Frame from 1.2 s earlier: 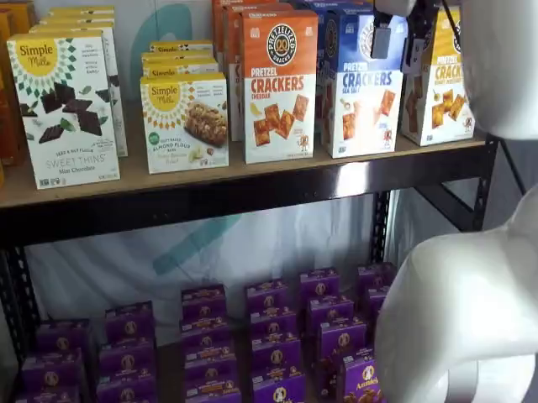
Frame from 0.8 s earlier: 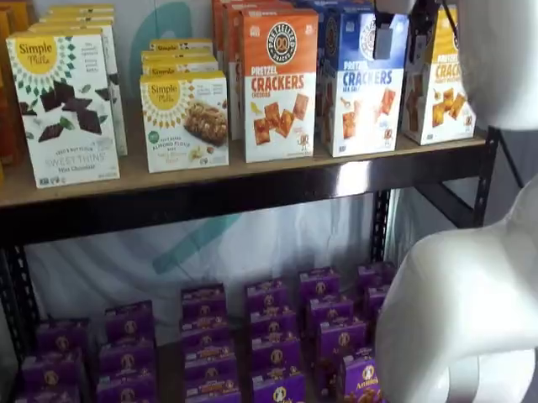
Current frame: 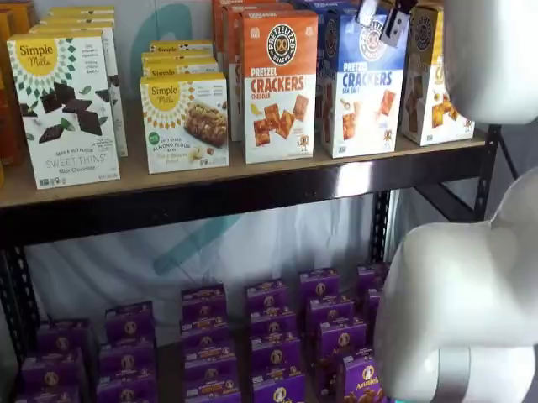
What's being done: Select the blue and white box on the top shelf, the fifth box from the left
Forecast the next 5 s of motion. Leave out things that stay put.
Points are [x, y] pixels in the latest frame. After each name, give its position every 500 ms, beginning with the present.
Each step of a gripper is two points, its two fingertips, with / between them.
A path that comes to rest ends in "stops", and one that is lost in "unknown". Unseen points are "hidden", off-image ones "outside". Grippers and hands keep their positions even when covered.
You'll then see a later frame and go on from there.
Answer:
robot gripper: [362, 23]/[388, 44] [355, 1]/[377, 32] [351, 0]/[371, 25] [349, 0]/[367, 24] [349, 0]/[366, 24] [350, 0]/[368, 27] [352, 3]/[368, 32] [352, 7]/[369, 36] [352, 12]/[369, 40] [352, 17]/[368, 44] [351, 22]/[367, 47]

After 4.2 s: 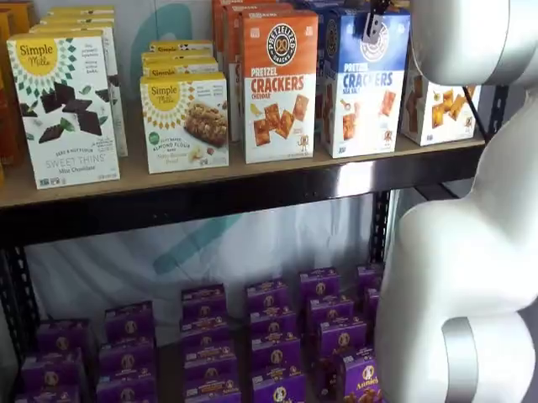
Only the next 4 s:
blue and white pretzel crackers box: [365, 82] [365, 82] [365, 82] [365, 82] [365, 83] [364, 82] [372, 85] [387, 91] [395, 94]
robot gripper: [352, 13]/[369, 42] [352, 19]/[368, 45] [351, 24]/[366, 48] [352, 30]/[365, 50] [354, 37]/[365, 50] [355, 38]/[365, 48] [363, 40]/[374, 51] [376, 45]/[389, 56] [384, 47]/[398, 59]

